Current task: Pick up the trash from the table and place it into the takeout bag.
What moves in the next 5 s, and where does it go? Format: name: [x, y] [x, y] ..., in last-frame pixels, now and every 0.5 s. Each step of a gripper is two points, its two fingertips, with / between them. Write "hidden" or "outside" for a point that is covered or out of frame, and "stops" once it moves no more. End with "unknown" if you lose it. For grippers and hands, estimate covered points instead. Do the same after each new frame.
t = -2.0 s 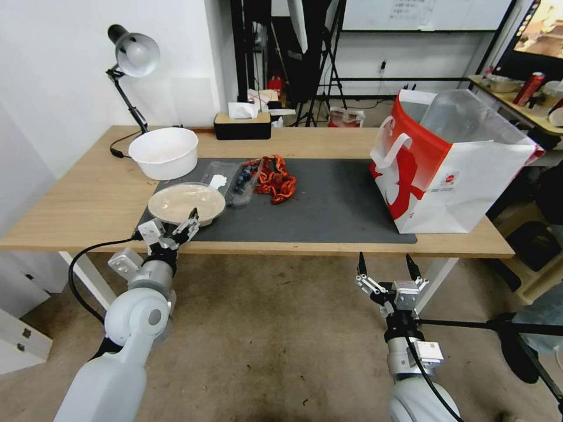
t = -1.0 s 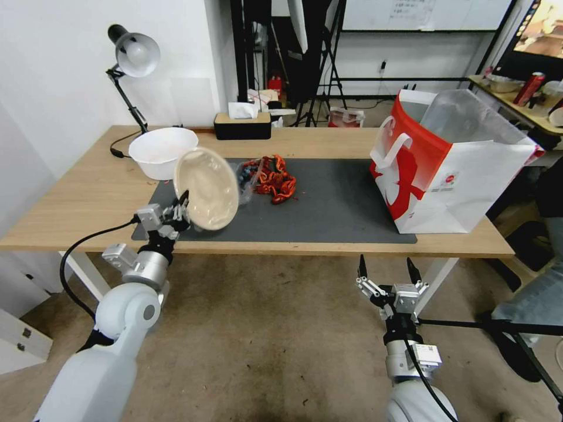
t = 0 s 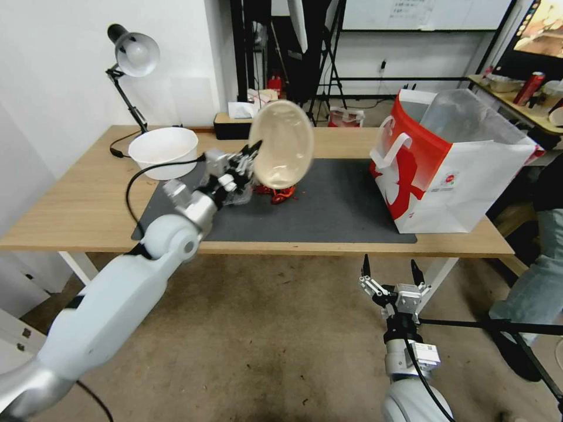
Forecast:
beige plastic bowl: [281, 145] [334, 105] [420, 68] [459, 65] [486, 69] [464, 104] [446, 131] stops
robot's left gripper: [262, 141]/[262, 141] [322, 99]/[322, 99] [390, 63]/[390, 63] [447, 42]/[447, 42] [456, 57]/[464, 61] [426, 51]/[460, 63] [337, 75]/[374, 84] [271, 106]/[304, 112] [226, 143]/[257, 148] [198, 166]/[231, 170] [181, 198]/[216, 202]

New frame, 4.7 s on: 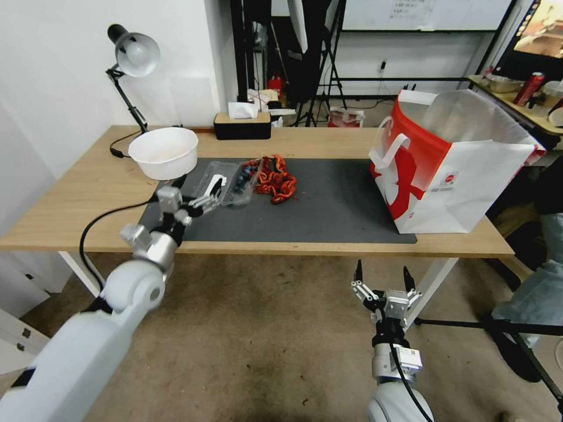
robot's left gripper: [187, 176]/[221, 179] [177, 206]/[213, 210] [165, 226]/[202, 229] [164, 241]/[201, 243] stops

